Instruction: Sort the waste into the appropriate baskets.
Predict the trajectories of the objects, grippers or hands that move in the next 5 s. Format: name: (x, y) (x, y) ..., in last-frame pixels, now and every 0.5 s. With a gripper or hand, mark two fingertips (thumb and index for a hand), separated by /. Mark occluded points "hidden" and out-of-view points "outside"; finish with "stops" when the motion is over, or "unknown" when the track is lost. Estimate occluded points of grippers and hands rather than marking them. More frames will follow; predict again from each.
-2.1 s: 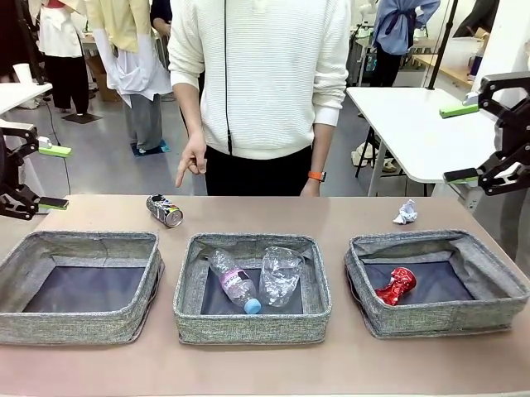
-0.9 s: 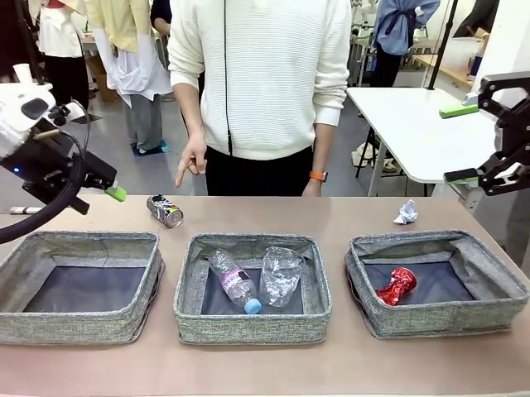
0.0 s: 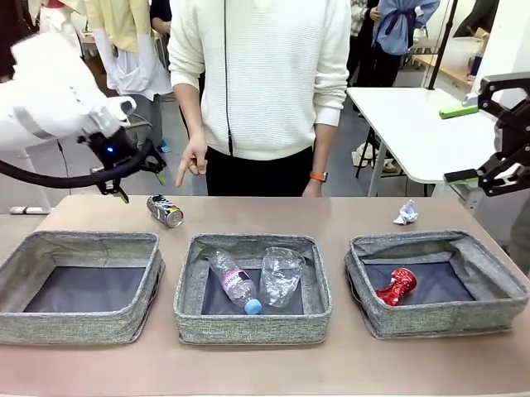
black printed drink can: (165, 211) (165, 211) (165, 211) (164, 211) (162, 211) (160, 211) (151, 204) (109, 197) (78, 196) (117, 175) (161, 151)
hand on the left: (202, 172)/(177, 186) (203, 172)/(178, 186) (203, 172)/(179, 186) (203, 172)/(179, 186) (202, 172)/(178, 186) (200, 172)/(176, 186) (197, 172)/(177, 182) (191, 184)/(180, 191) (186, 201)/(177, 210) (183, 201)/(174, 211) (181, 202)/(172, 211)
hand on the right: (302, 202)/(309, 212) (303, 202)/(309, 212) (303, 202)/(309, 212) (302, 202)/(309, 212) (301, 202)/(308, 211) (299, 201)/(305, 211) (295, 200)/(302, 210) (286, 199)/(292, 209) stops
robot's left gripper: (162, 184)/(128, 199) (170, 201)/(139, 216) (175, 203)/(147, 219) (172, 210)/(154, 220) (167, 213)/(159, 218) (164, 218)/(161, 220) (161, 220)/(161, 220) (132, 195)/(132, 195) (69, 224)/(69, 224) (85, 218)/(85, 218) (180, 162)/(180, 162)

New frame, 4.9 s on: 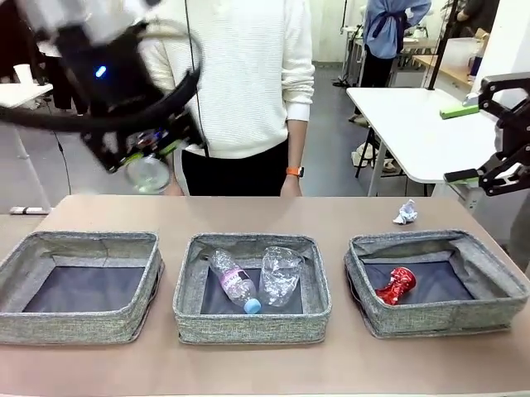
black printed drink can: (149, 159) (209, 90) (240, 51) (247, 46) (251, 47) (251, 47) (251, 47) (251, 47) (251, 47) (285, 95) (349, 171)
hand on the left: (181, 202)/(172, 211) (197, 202)/(189, 211) (209, 201)/(201, 211) stops
hand on the right: (281, 198)/(287, 208) (291, 200)/(298, 210) (301, 201)/(308, 211) (303, 202)/(309, 212) (302, 202)/(309, 212) (297, 196)/(304, 203) (315, 186)/(333, 197) (352, 186)/(386, 208) stops
robot's left gripper: (162, 174)/(162, 174) (226, 114)/(226, 114) (253, 85)/(253, 85) (259, 83)/(259, 83) (260, 84)/(260, 84) (260, 84)/(260, 84) (260, 84)/(260, 84) (260, 84)/(260, 84) (260, 84)/(260, 84) (291, 120)/(291, 120) (389, 235)/(389, 235)
robot's right gripper: (444, 177)/(438, 117) (444, 177)/(438, 117) (444, 177)/(438, 117) (444, 177)/(438, 117) (444, 177)/(438, 117) (444, 177)/(438, 117) (444, 177)/(438, 117) (444, 177)/(438, 117) (444, 177)/(438, 117) (491, 187)/(484, 128) outside

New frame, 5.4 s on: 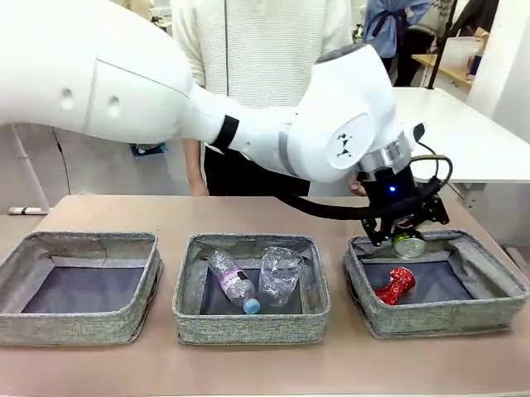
black printed drink can: (405, 235) (424, 234) (430, 249) (423, 288) stops
crushed red can: (396, 287) (396, 287) (393, 286) (383, 283) stops
hand on the left: (208, 199)/(200, 209) (209, 199)/(201, 209) (208, 199)/(200, 209) (206, 200)/(198, 209) (198, 201)/(190, 210) (185, 203)/(176, 212) (185, 202)/(176, 211) (190, 200)/(182, 210) (206, 201)/(198, 211) (213, 199)/(205, 209) (212, 199)/(204, 209)
hand on the right: (352, 186)/(387, 208) (352, 186)/(387, 208) (351, 186)/(386, 207) (349, 183)/(384, 205) (333, 180)/(363, 198) (293, 188)/(297, 197) (291, 201)/(299, 210) (290, 198)/(297, 208) (301, 200)/(307, 210) (308, 201)/(314, 211) (310, 198)/(319, 208)
robot's left gripper: (418, 245)/(418, 245) (443, 240)/(426, 245) (445, 236)/(418, 244) (456, 226)/(406, 243) (444, 211)/(394, 229) (295, 151)/(249, 177) (124, 124)/(105, 175) outside outside stops
robot's right gripper: outside outside outside outside outside outside (441, 200)/(434, 143) (463, 177)/(464, 119) (470, 177)/(471, 119) stops

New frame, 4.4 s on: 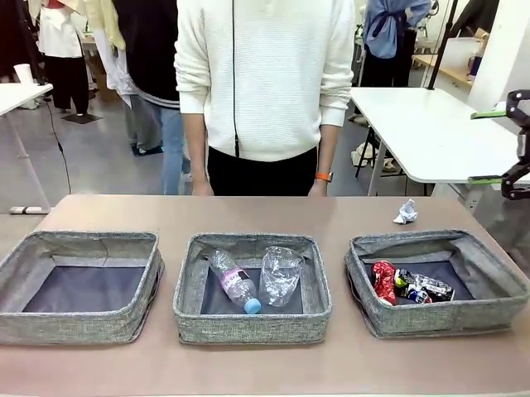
hand on the right: (308, 201)/(315, 211) (306, 199)/(313, 209) (326, 191)/(341, 202) (345, 182)/(369, 194) (360, 175)/(391, 188) stops
robot's right gripper: (469, 177)/(469, 119) (469, 177)/(469, 119) (469, 177)/(469, 119) (469, 177)/(469, 119) (469, 177)/(469, 119) (458, 194)/(435, 154) (485, 178)/(449, 155) (484, 192)/(447, 179) (443, 213)/(413, 203) (426, 220)/(398, 208) (425, 218)/(397, 205)

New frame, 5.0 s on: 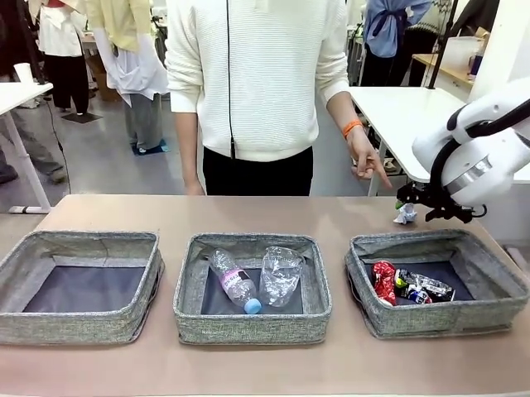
crumpled white paper: (406, 213) (406, 213) (407, 215) (406, 215) (406, 215) (446, 192) (449, 183) (425, 167) (294, 123) (261, 113) (246, 77)
hand on the left: (205, 201)/(196, 211) (205, 201)/(196, 211) (205, 201)/(196, 211) (205, 201)/(196, 211) (204, 201)/(195, 211) (204, 201)/(195, 211) (191, 201)/(183, 211) (181, 201)/(172, 211) (178, 200)/(170, 210) (181, 201)/(172, 211) (197, 201)/(189, 211)
hand on the right: (360, 175)/(391, 187) (359, 175)/(390, 187) (359, 175)/(389, 187) (359, 175)/(390, 187) (360, 175)/(391, 187) (348, 173)/(369, 187) (308, 187)/(322, 198) (277, 198)/(284, 208) (277, 198)/(285, 208) (281, 200)/(288, 210) (295, 201)/(302, 211)
robot's right gripper: (425, 218)/(397, 205) (418, 218)/(400, 210) (412, 217)/(404, 213) (409, 216)/(407, 215) (410, 216)/(408, 215) (454, 193)/(452, 192) (458, 178)/(455, 177) (442, 181)/(439, 179) (298, 125)/(294, 124) (264, 121)/(260, 120) (249, 95)/(245, 93)

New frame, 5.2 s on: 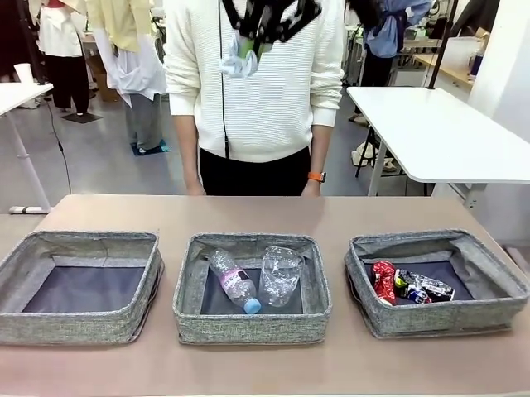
crumpled white paper: (239, 59) (245, 45) (245, 44) (244, 43) (244, 43) (244, 43) (244, 43) (175, 88) (104, 151) (82, 210) (91, 233)
hand on the left: (205, 201)/(197, 211) (208, 201)/(200, 211) (207, 201)/(199, 211) (206, 199)/(198, 209) (199, 186)/(188, 196) (178, 172)/(158, 183) (150, 177)/(115, 188) (144, 179)/(106, 189) stops
robot's right gripper: (249, 67)/(244, 66) (254, 54)/(249, 53) (253, 53)/(249, 52) (253, 53)/(249, 52) (253, 53)/(249, 52) (253, 53)/(249, 52) (253, 53)/(249, 52) (233, 64)/(229, 63) (85, 195)/(81, 195) (92, 206)/(89, 207) (93, 233)/(90, 235)

